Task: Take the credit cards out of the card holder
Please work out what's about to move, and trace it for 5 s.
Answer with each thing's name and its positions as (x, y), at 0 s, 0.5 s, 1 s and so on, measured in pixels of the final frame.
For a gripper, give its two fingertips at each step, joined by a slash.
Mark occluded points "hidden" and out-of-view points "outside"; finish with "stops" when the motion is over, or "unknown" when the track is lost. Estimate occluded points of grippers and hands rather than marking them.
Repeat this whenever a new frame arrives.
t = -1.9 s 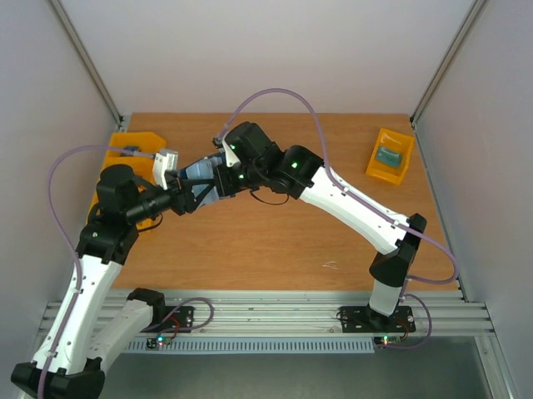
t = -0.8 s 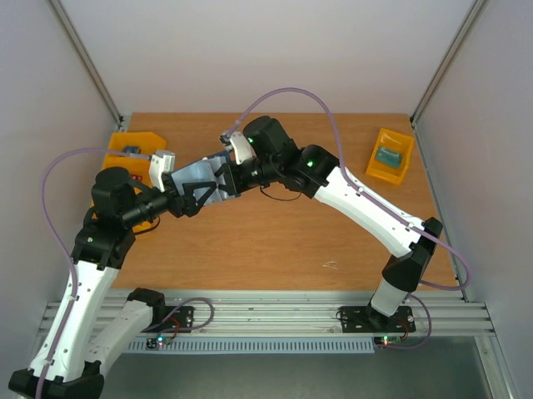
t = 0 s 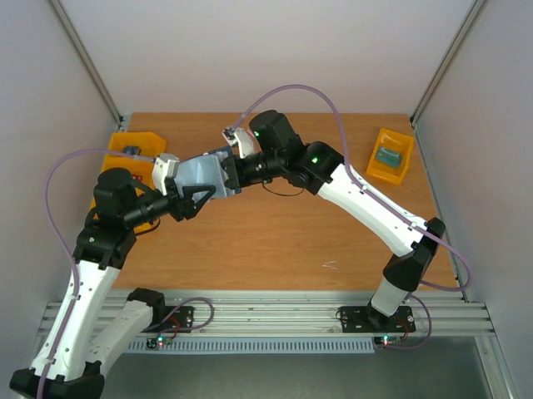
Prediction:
blue card holder: (207, 174) (210, 180) (212, 177) (216, 174) (212, 176) (212, 178) (213, 178) (213, 178) (212, 178) (210, 179) (211, 184)
black VIP card: hidden hidden hidden (227, 174) (225, 177) (225, 177) (227, 178) (225, 179) (223, 179) (219, 179) (222, 184)
robot's left gripper: (199, 178)/(213, 188) (209, 186)/(210, 186) (210, 186)/(210, 186) (211, 182)/(212, 183) (212, 185)/(212, 185) (213, 185)/(213, 186) (213, 186)/(213, 186) (212, 187)/(213, 188) (212, 186)/(212, 187) (203, 177)/(217, 193) (210, 186)/(211, 187)
robot's right gripper: (210, 179)/(211, 179) (219, 183)/(223, 177) (233, 186)/(242, 168) (241, 190)/(245, 181) (231, 192)/(239, 175) (223, 189)/(231, 169) (242, 179)/(250, 163) (237, 183)/(246, 168) (224, 183)/(225, 180) (221, 185)/(222, 184) (224, 192)/(228, 184)

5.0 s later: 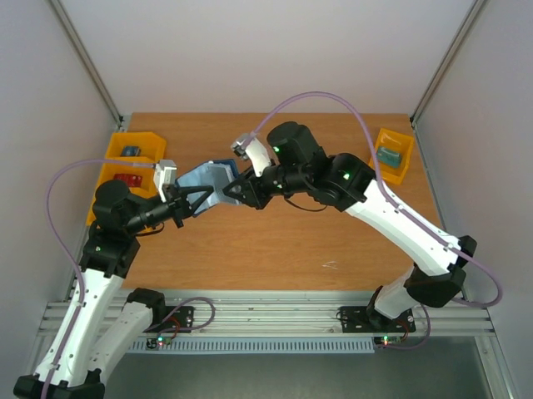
blue card holder: (212, 185) (216, 185) (232, 182) (241, 185) (222, 196) (222, 198) (222, 198) (219, 195) (214, 191) (210, 188) (208, 189)
black VIP card: (222, 185) (226, 184) (239, 183) hidden (232, 196) (232, 198) (232, 198) hidden hidden hidden hidden
robot's left gripper: (210, 187)/(211, 187) (200, 182)/(208, 187) (173, 184)/(196, 190) (201, 185)/(219, 192) (216, 189)/(223, 198) (218, 198)/(218, 199) (218, 197)/(218, 198) (217, 195)/(217, 196) (215, 192)/(215, 193) (207, 187)/(208, 187) (206, 187)/(206, 187)
robot's right gripper: (226, 192)/(230, 183) (234, 183)/(235, 181) (256, 181)/(258, 179) (254, 186)/(255, 184) (241, 197)/(241, 195) (243, 202)/(247, 192) (236, 197)/(242, 183) (233, 199)/(242, 177) (239, 196)/(248, 177) (234, 209)/(246, 176) (212, 216)/(227, 178)

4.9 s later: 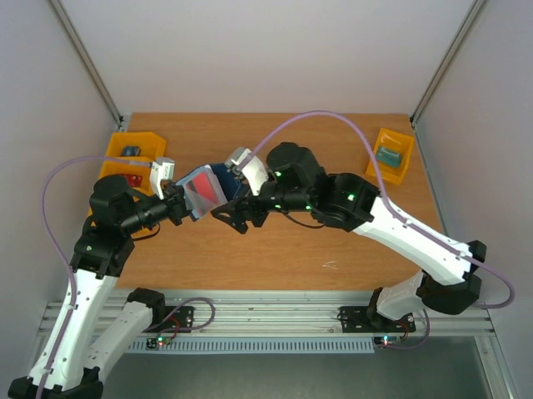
black VIP card: hidden hidden hidden hidden hidden hidden (220, 186) (225, 188) (224, 192) (225, 193) (227, 196)
robot's left gripper: (206, 187)/(207, 187) (204, 185)/(205, 185) (204, 185)/(204, 185) (204, 185)/(204, 185) (204, 184)/(204, 184) (204, 183)/(204, 184) (206, 188)/(206, 188) (207, 190)/(207, 191) (207, 193)/(207, 193) (208, 195)/(209, 195) (209, 197)/(209, 198)
robot's right gripper: (217, 217)/(231, 179) (195, 208)/(215, 170) (208, 200)/(231, 166) (201, 219)/(216, 180) (205, 207)/(226, 172) (213, 205)/(231, 175) (225, 192)/(243, 168) (237, 187)/(253, 164) (238, 188)/(252, 167) (237, 188)/(252, 165) (233, 190)/(245, 168)

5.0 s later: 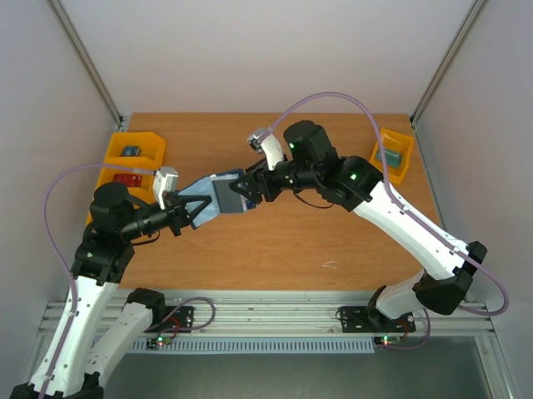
blue card holder: (217, 195) (217, 196) (216, 197) (215, 198) (215, 199) (232, 187) (231, 196) (228, 206) (216, 196) (222, 191) (223, 198)
black VIP card: (227, 196) (226, 198) (217, 202) (206, 204) (204, 205) (226, 191) (224, 201) (221, 209) (203, 202) (216, 197) (217, 206)
robot's left gripper: (209, 197)/(209, 198) (209, 197)/(209, 198) (209, 197)/(209, 198) (208, 198)/(209, 198) (210, 198)/(211, 199) (214, 197)/(224, 211) (216, 194)/(223, 206) (221, 213)/(222, 214) (202, 206)/(203, 207) (218, 200)/(218, 201) (219, 211)/(219, 212)
robot's right gripper: (234, 189)/(246, 168) (244, 193)/(253, 176) (241, 196)/(250, 178) (238, 210)/(251, 179) (234, 197)/(234, 196) (258, 188)/(259, 187) (248, 198)/(249, 196) (251, 209)/(253, 202) (263, 201)/(272, 189) (228, 204)/(233, 194) (227, 208)/(228, 204)

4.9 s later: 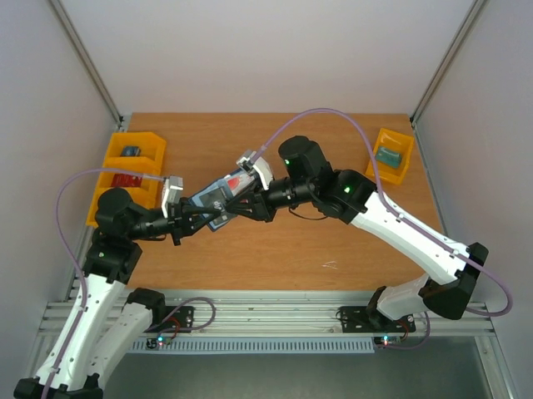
blue card holder: (223, 198) (223, 202) (223, 204) (223, 204) (224, 204) (225, 204) (233, 212) (238, 231) (234, 235) stops
black VIP card: (217, 206) (218, 209) (224, 210) (224, 210) (236, 204) (253, 195) (274, 190) (287, 197) (283, 197) (276, 183) (249, 195)
robot's left gripper: (219, 210)/(219, 211) (219, 212)/(219, 217) (217, 218)/(217, 218) (217, 219)/(217, 219) (218, 218)/(218, 219) (217, 217)/(217, 218) (225, 218)/(226, 219) (232, 237)/(233, 237) (196, 236)/(219, 229) (194, 178)/(218, 198) (213, 193)/(217, 207)
robot's right gripper: (228, 208)/(230, 202) (228, 209)/(228, 208) (235, 210)/(235, 209) (237, 209)/(237, 209) (240, 210)/(240, 210) (256, 201)/(256, 201) (285, 194)/(285, 194) (298, 201)/(299, 201) (294, 202)/(294, 201) (289, 186)/(289, 185) (265, 202)/(265, 202)

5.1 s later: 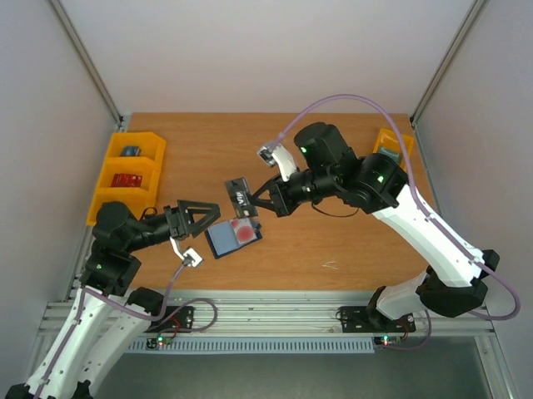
black VIP card: (241, 198) (222, 206) (223, 207) (225, 206) (220, 207) (215, 208) (208, 209) hidden hidden hidden hidden
robot's left gripper: (219, 207)/(219, 212) (218, 209)/(217, 209) (216, 211)/(216, 211) (217, 210)/(217, 210) (217, 207)/(217, 206) (215, 203)/(215, 203) (195, 198)/(195, 198) (126, 203)/(126, 203) (109, 204)/(109, 204) (104, 209)/(104, 209) (101, 209)/(108, 211)
robot's right gripper: (252, 201)/(252, 200) (232, 208)/(232, 208) (234, 209)/(234, 208) (235, 209)/(235, 208) (231, 208)/(231, 208) (230, 208)/(230, 207) (269, 191)/(284, 179) (302, 176)/(330, 162) (315, 175)/(342, 161) stops

